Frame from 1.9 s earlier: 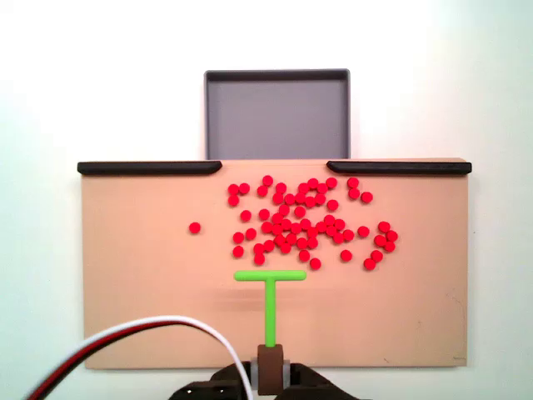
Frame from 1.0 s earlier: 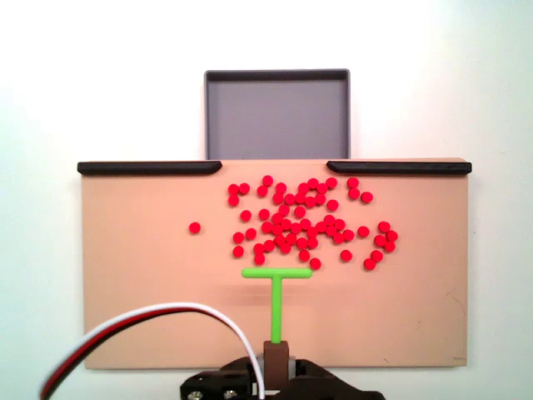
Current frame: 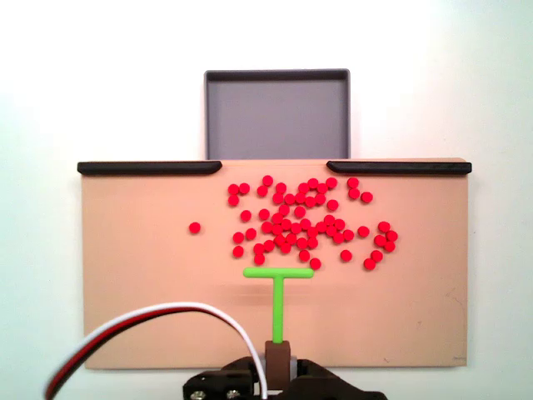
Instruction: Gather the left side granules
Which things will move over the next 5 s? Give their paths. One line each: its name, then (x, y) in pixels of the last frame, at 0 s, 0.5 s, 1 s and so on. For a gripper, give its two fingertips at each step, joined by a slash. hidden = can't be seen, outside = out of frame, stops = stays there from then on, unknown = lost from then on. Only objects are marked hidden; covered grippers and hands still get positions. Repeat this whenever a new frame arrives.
green T-shaped pusher with brown handle: (278, 323) (278, 323) (275, 323) (250, 327) (210, 344) (191, 327) (169, 316) (142, 287) (134, 272) (127, 258) (122, 245)
black robot gripper: (261, 358)/(294, 360) (261, 358)/(294, 360) (256, 358)/(289, 360) (225, 358)/(255, 366) (167, 363)/(192, 384) (148, 330)/(162, 359) (127, 312)/(134, 339) (100, 282)/(105, 309) (93, 266)/(98, 293) (87, 250)/(90, 276) (83, 236)/(86, 262)

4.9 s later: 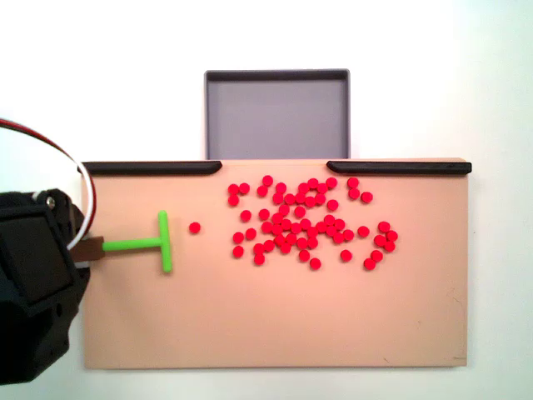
green T-shaped pusher with brown handle: (121, 246) (128, 241) (134, 235) (137, 236) (137, 239) (137, 239) (137, 239) (138, 239) (144, 237) (158, 233) (172, 229)
red round granule: (195, 227) (195, 227) (195, 227) (195, 227) (195, 227) (195, 227) (195, 227) (195, 227) (199, 227) (210, 227) (223, 227)
black robot gripper: (82, 237)/(84, 263) (89, 231)/(91, 258) (97, 225)/(98, 252) (100, 226)/(102, 252) (100, 229)/(102, 255) (100, 229)/(102, 256) (101, 229)/(102, 256) (101, 229)/(103, 256) (108, 227)/(109, 253) (122, 222)/(123, 247) (137, 217)/(138, 243)

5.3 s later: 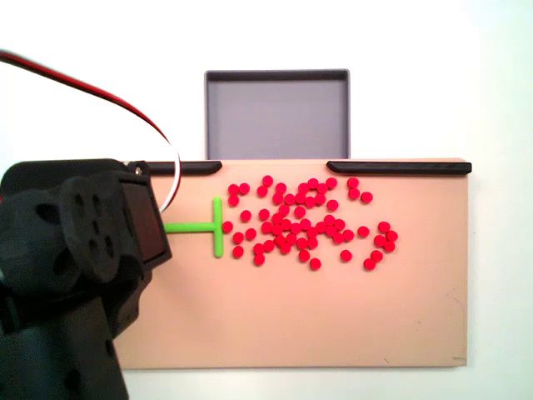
green T-shaped pusher with brown handle: (177, 228) (188, 226) (198, 224) (202, 223) (202, 223) (195, 226) (218, 280) (242, 334) (261, 373) (263, 356) (268, 353)
red round granule: (227, 227) (238, 227) (247, 226) (252, 225) stops
red round granule: (233, 201) (238, 201) (247, 200) (252, 200) stops
red round granule: (238, 238) (240, 238) (248, 237) (252, 238) stops
red round granule: (238, 252) (240, 251) (247, 252) stops
black robot gripper: (142, 216)/(143, 242) (154, 214)/(155, 240) (165, 212)/(166, 238) (170, 211)/(171, 237) (170, 211)/(171, 237) (162, 213)/(162, 239) (189, 280)/(202, 297) (216, 347)/(242, 354) (239, 398)/(274, 398) (243, 392)/(278, 395) (248, 388)/(282, 392)

